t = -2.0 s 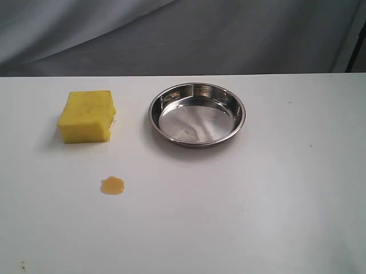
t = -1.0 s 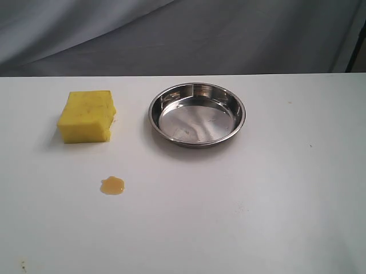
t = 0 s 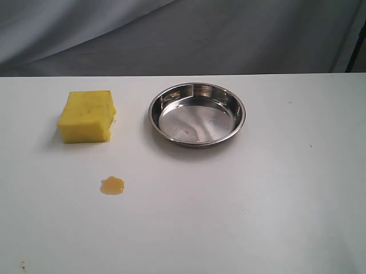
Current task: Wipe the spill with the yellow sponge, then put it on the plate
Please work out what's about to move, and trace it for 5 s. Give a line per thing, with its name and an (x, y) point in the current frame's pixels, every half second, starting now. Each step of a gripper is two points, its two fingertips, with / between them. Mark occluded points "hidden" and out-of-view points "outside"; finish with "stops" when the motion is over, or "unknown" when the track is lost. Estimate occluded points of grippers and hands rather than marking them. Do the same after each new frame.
robot's left gripper: outside outside outside outside outside outside outside outside (2, 96)/(2, 96) (6, 82)/(6, 82) (7, 77)/(8, 77)

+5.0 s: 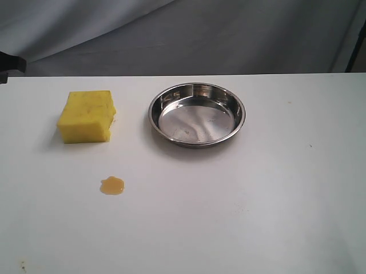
robot's left gripper: (7, 77)/(8, 77) (34, 88)/(34, 88) (41, 88)/(49, 89) (22, 80)/(66, 88) (44, 90)/(83, 97) (67, 93)/(108, 97) (68, 103)/(108, 106) (66, 103)/(106, 106) (67, 103)/(107, 106) (68, 100)/(108, 101) (70, 105)/(110, 105)

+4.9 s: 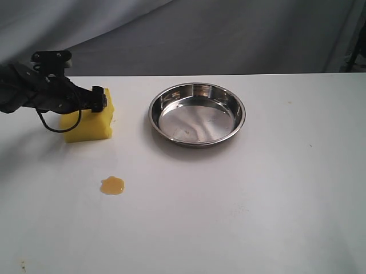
yellow sponge: (87, 115) (87, 115) (87, 110) (88, 106) (89, 106) (95, 116) (112, 125) (93, 135) (80, 151) (74, 162) (98, 169)
robot's left gripper: (69, 102)/(109, 102) (71, 104)/(111, 105) (90, 104)/(91, 104) (89, 94)/(90, 94) (91, 97)/(92, 97) (99, 109)/(100, 109) (118, 123)/(119, 123) (101, 123)/(102, 123) (78, 146)/(79, 146) (82, 155)/(83, 155) (109, 165)/(110, 166)

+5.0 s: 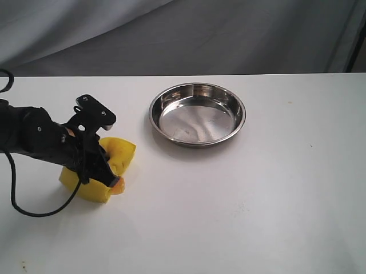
yellow sponge: (98, 169) (113, 176) (132, 188) (141, 194) (129, 186) (125, 184) (150, 203) (160, 208) (144, 192) (114, 175) (131, 186)
robot's left gripper: (109, 165)/(110, 166) (125, 175)/(126, 175) (142, 184)/(143, 185) (159, 200)/(159, 202) (125, 177)/(126, 178) (123, 160)/(124, 161) (151, 181)/(152, 182) (170, 200)/(171, 202) (161, 194)/(161, 195) (98, 163)/(99, 164) (141, 181)/(141, 182)

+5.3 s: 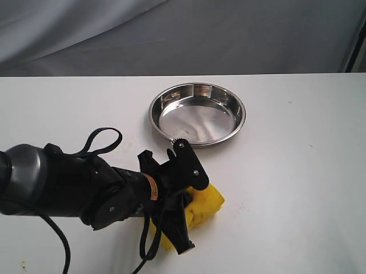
yellow sponge: (183, 212) (184, 210) (155, 177) (126, 145) (108, 126) (119, 134) (146, 152) (161, 165) (161, 151) (166, 144) (182, 175)
robot's left gripper: (189, 207)/(190, 208) (187, 201)/(188, 202) (139, 161)/(140, 161) (129, 132)/(130, 133) (100, 126)/(101, 127) (131, 136)/(132, 137) (156, 158)/(156, 159) (173, 174)/(173, 175) (171, 136)/(171, 137) (169, 141)/(169, 142) (177, 165)/(178, 166)

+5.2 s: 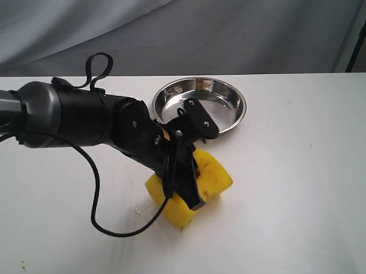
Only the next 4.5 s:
yellow sponge: (188, 187) (209, 196) (188, 191) (176, 182) (164, 173) (152, 163) (196, 196) (222, 222) (165, 179) (103, 152)
robot's left gripper: (198, 176)/(198, 177) (220, 187)/(221, 188) (198, 181)/(198, 182) (108, 137)/(109, 138) (113, 139)/(114, 139) (159, 155)/(159, 156) (204, 189)/(205, 190) (233, 219)/(233, 220) (157, 171)/(157, 172) (113, 155)/(114, 155)

